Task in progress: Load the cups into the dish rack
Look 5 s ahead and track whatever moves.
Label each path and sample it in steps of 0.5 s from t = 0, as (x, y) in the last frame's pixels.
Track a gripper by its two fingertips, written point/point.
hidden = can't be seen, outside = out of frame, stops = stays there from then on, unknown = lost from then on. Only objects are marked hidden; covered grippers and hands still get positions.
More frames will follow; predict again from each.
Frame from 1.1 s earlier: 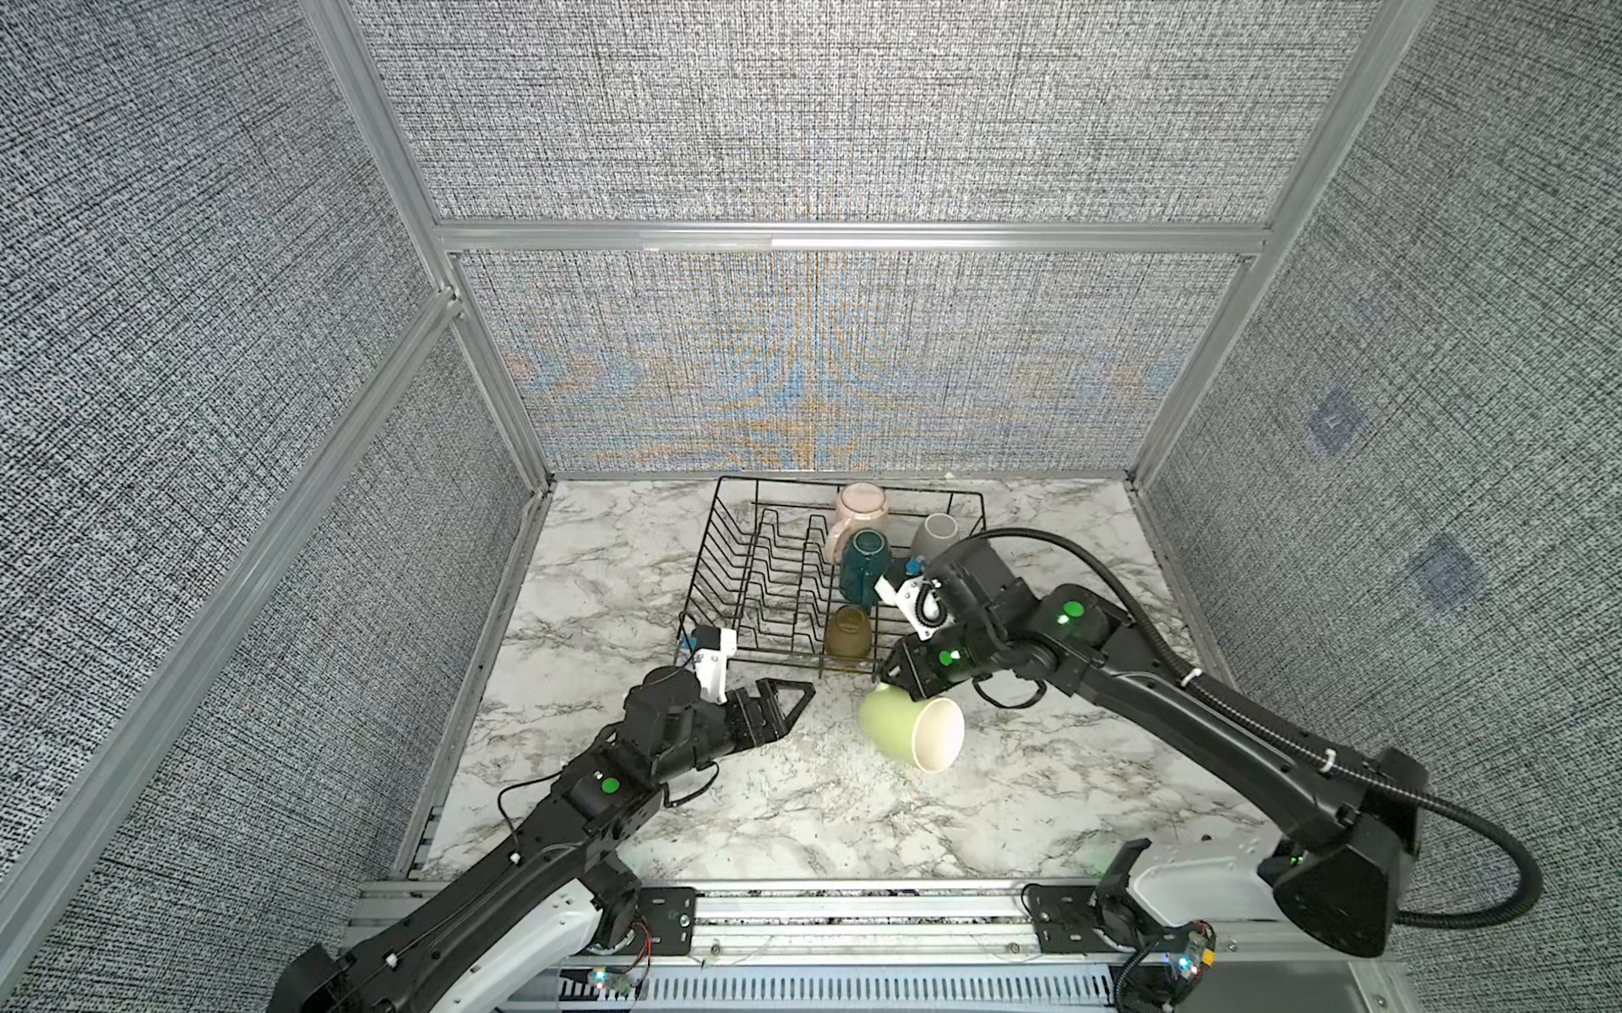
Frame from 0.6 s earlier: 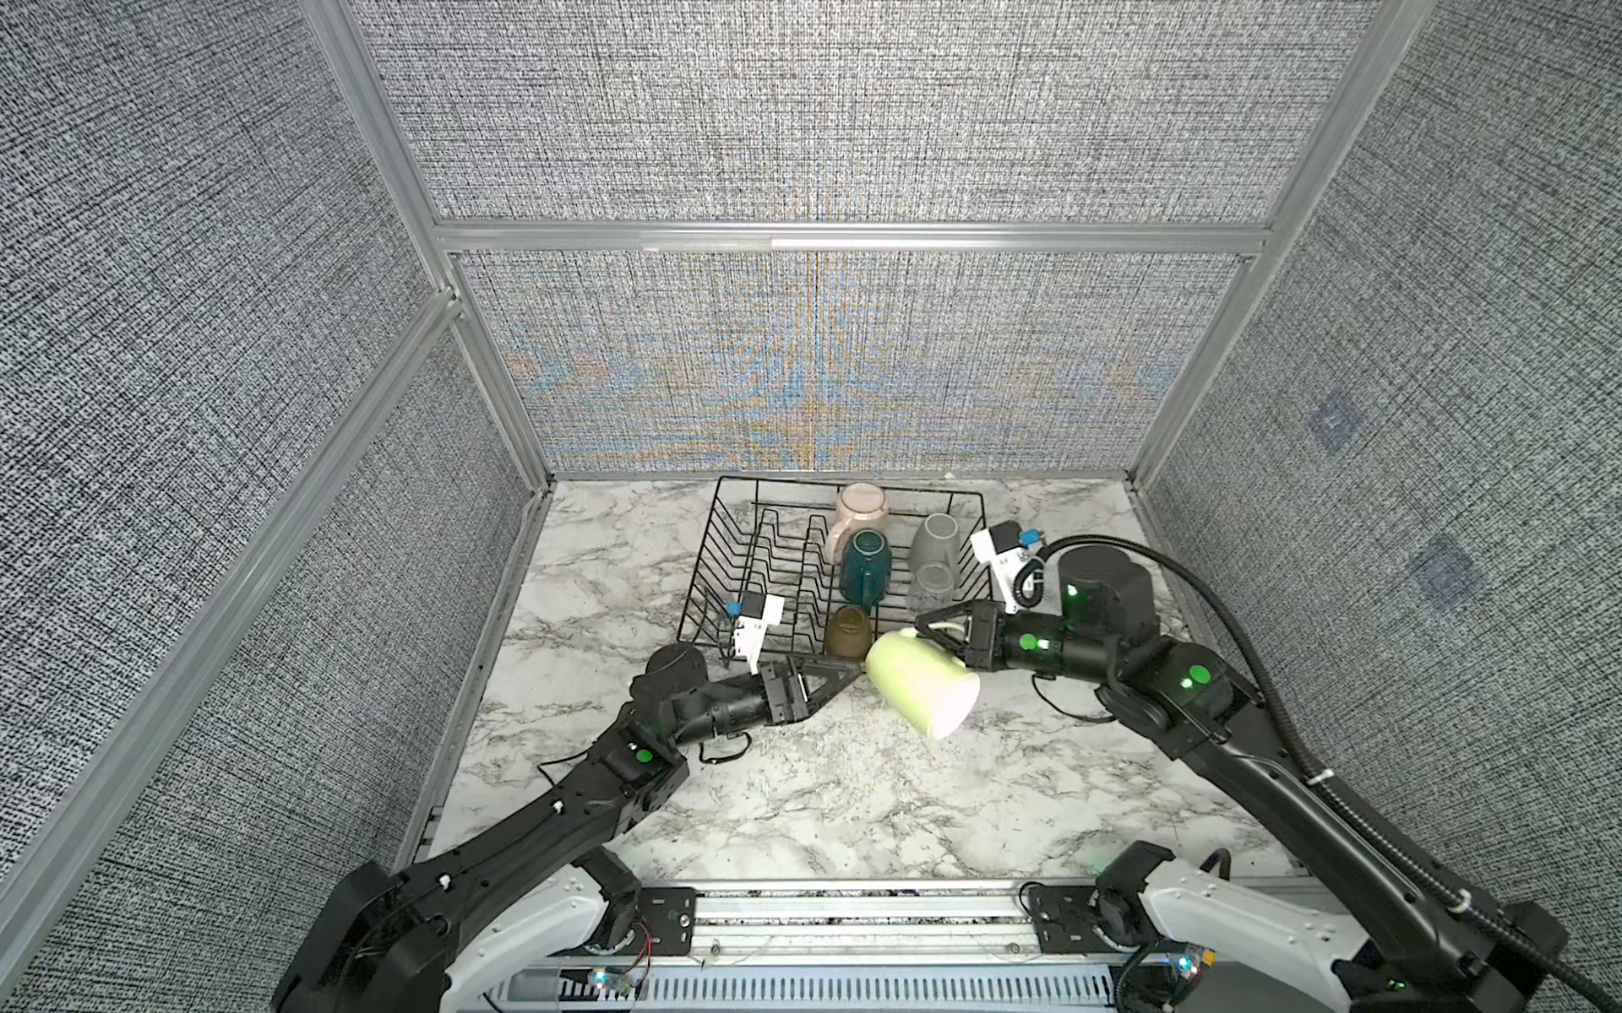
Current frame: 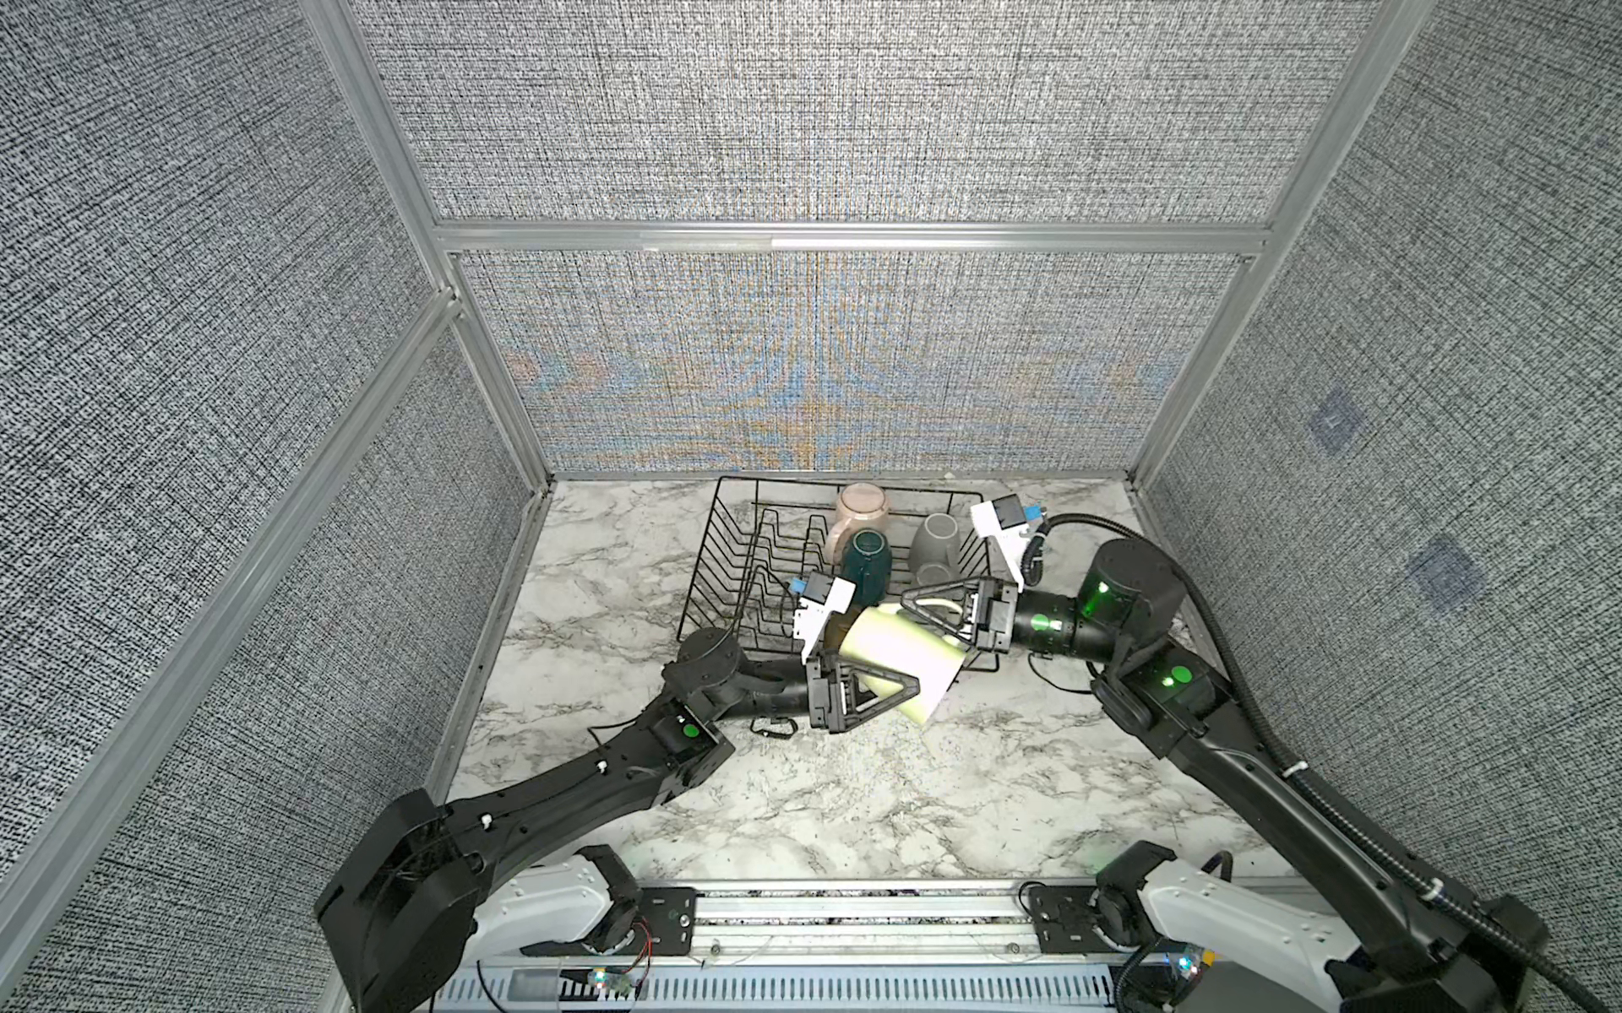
light green mug: (902, 658) (915, 676) (925, 695) (922, 691) (920, 685) (916, 671) (912, 642) (917, 615) (921, 609) (928, 617) (928, 629)
robot's left gripper: (913, 673)/(917, 687) (919, 680)/(918, 697) (913, 683)/(920, 696) (931, 688)/(932, 693) (927, 686)/(932, 688) (914, 671)/(925, 666) (897, 645)/(920, 630) (888, 612)/(931, 608) (890, 593)/(935, 607) (904, 595)/(945, 623) (911, 610)/(947, 642)
robot's right gripper: (902, 598)/(903, 598) (908, 609)/(907, 608) (903, 635)/(902, 635) (895, 633)/(895, 633) (895, 628)/(894, 628) (912, 603)/(914, 607) (961, 584)/(978, 598) (1016, 607)/(1058, 629) (1028, 613)/(1073, 638) stops

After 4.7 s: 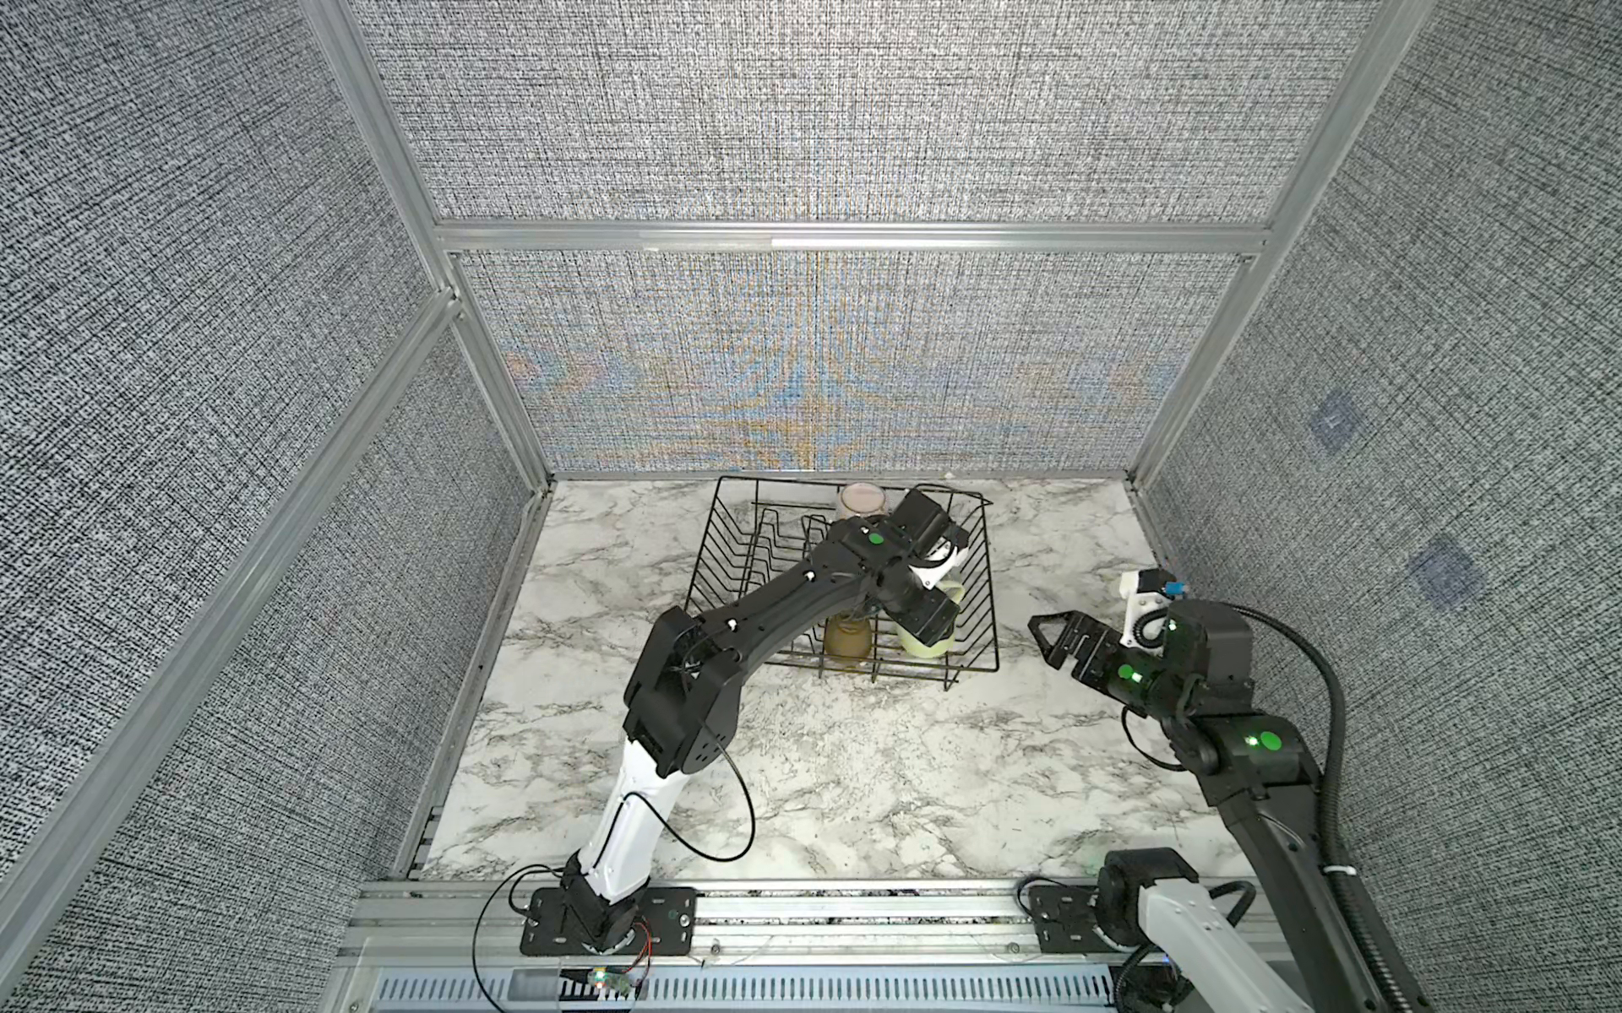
robot's left gripper: (908, 600)/(947, 630) (914, 607)/(949, 641) (910, 616)/(944, 652) (909, 610)/(948, 647) (909, 593)/(951, 632) (859, 583)/(911, 622) (685, 596)/(758, 613) (593, 617)/(668, 614) (597, 627)/(666, 627) (589, 617)/(655, 613) (592, 608)/(656, 604)
robot's right gripper: (1032, 621)/(1080, 646) (1029, 623)/(1077, 648) (1028, 626)/(1075, 652) (1027, 636)/(1075, 663) (1027, 639)/(1075, 666) (1045, 634)/(1097, 660) (1041, 658)/(1100, 670) (1021, 686)/(1084, 679) (1010, 660)/(1072, 648) (1009, 612)/(1071, 604) (1021, 609)/(1083, 610)

